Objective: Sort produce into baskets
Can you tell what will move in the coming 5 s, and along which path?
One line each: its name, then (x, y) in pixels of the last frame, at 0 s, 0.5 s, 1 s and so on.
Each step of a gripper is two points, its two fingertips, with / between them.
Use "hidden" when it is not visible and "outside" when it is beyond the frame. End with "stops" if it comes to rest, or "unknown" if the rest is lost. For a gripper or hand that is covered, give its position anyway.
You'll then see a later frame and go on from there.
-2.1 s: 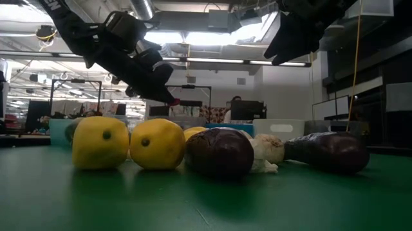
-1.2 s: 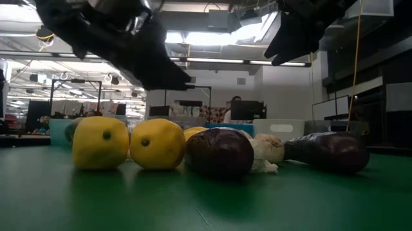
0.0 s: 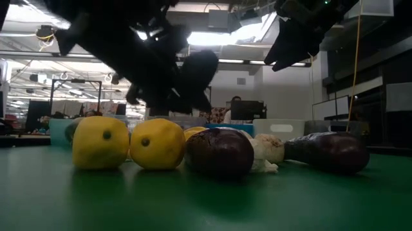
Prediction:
yellow lemon: (198, 139) (198, 139) (198, 138) (200, 124) (207, 97) (216, 103) (223, 104) (217, 110) hidden hidden hidden
robot's left gripper: (192, 112)/(210, 111) (198, 137)/(217, 139) (197, 144)/(210, 145) (203, 121)/(212, 121) (210, 86)/(219, 86) (214, 95)/(220, 94) (222, 99)/(228, 98) (218, 105)/(225, 104) (220, 103)/(231, 102) (193, 94)/(189, 96) (185, 113)/(176, 116)

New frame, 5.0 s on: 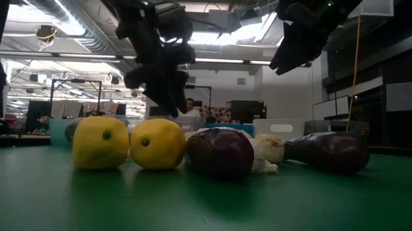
yellow lemon: hidden hidden hidden hidden (189, 111) (221, 89) (217, 96) (223, 109) (220, 120) (220, 124) hidden
robot's left gripper: (185, 113)/(176, 116) (183, 130)/(173, 134) (176, 141)/(166, 145) (172, 140)/(164, 143) (204, 110)/(203, 112) (230, 81)/(236, 80) (219, 96)/(226, 93) (228, 108)/(234, 107) (224, 120)/(231, 119) (223, 121)/(231, 119) (224, 98)/(231, 94)

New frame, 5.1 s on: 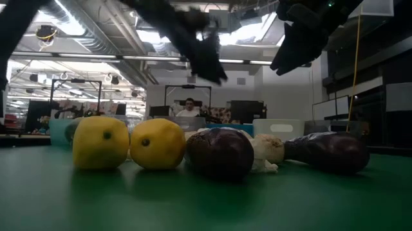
yellow lemon: (100, 142) (100, 142) (100, 142) (100, 142) (100, 141) (99, 140) (121, 107) (176, 71) (205, 77) (215, 91) (219, 114)
yellow lemon: (158, 144) (158, 144) (158, 144) (158, 144) (162, 144) (169, 144) stops
robot's left gripper: (222, 84)/(227, 79) (198, 3)/outside (158, 33)/(128, 2) (128, 99)/(87, 85) (129, 135)/(77, 132) (122, 156)/(77, 157) (132, 142)/(108, 134) (201, 67)/(204, 57) (208, 78)/(217, 74) (219, 96)/(227, 95) (221, 119)/(229, 118)

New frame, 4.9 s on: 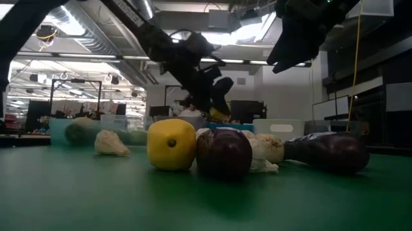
yellow lemon: (220, 112) (218, 124) hidden hidden hidden hidden hidden hidden hidden hidden hidden
yellow lemon: (171, 144) (171, 144) (171, 144) (171, 144) (171, 144) (171, 144) (162, 144) (152, 144) (166, 130) (196, 107) (219, 87)
robot's left gripper: (221, 116)/(229, 115) (220, 122)/(229, 121) (219, 104)/(227, 104) (203, 14)/outside (208, 30)/(187, 10) (202, 110)/(171, 98) (184, 138)/(147, 128) (170, 146)/(134, 139) (170, 137)/(140, 128) (206, 108)/(200, 105) (225, 77)/(229, 75)

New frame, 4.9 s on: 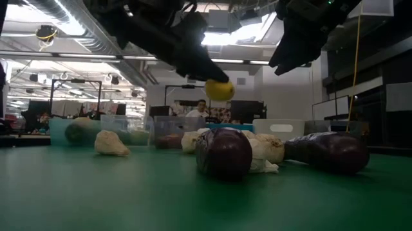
yellow lemon: (220, 89) (218, 78) (221, 90) (217, 108) (219, 116) (221, 117) (226, 127) stops
robot's left gripper: (224, 82)/(227, 80) (217, 71)/(224, 69) (222, 85)/(229, 84) (217, 104)/(225, 104) (219, 112)/(226, 112) (225, 112)/(230, 112) (225, 103)/(231, 103) (206, 33)/(197, 20) (219, 41)/(192, 34) (217, 105)/(173, 108) (218, 149)/(177, 154)
robot's right gripper: (271, 57)/(278, 68) (271, 57)/(278, 67) (271, 58)/(278, 67) (271, 58)/(278, 68) (272, 58)/(279, 68) (273, 60)/(280, 69) (276, 60)/(282, 71) (295, 52)/(294, 66) (293, 49)/(292, 63) stops

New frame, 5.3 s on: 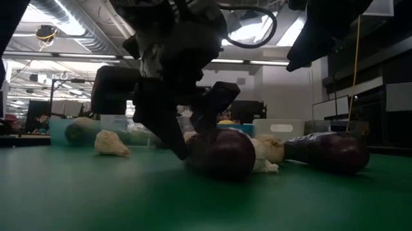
purple eggplant: (221, 153) (243, 103) (232, 10) (219, 7) hidden hidden hidden hidden hidden hidden hidden
robot's left gripper: (211, 151)/(182, 154) (217, 115)/(202, 113) (218, 23)/(214, 19) (223, 14)/(223, 9) outside outside outside outside outside outside outside
robot's right gripper: (290, 48)/(290, 62) (281, 42)/(284, 57) outside/(264, 3) outside outside outside outside outside outside outside outside

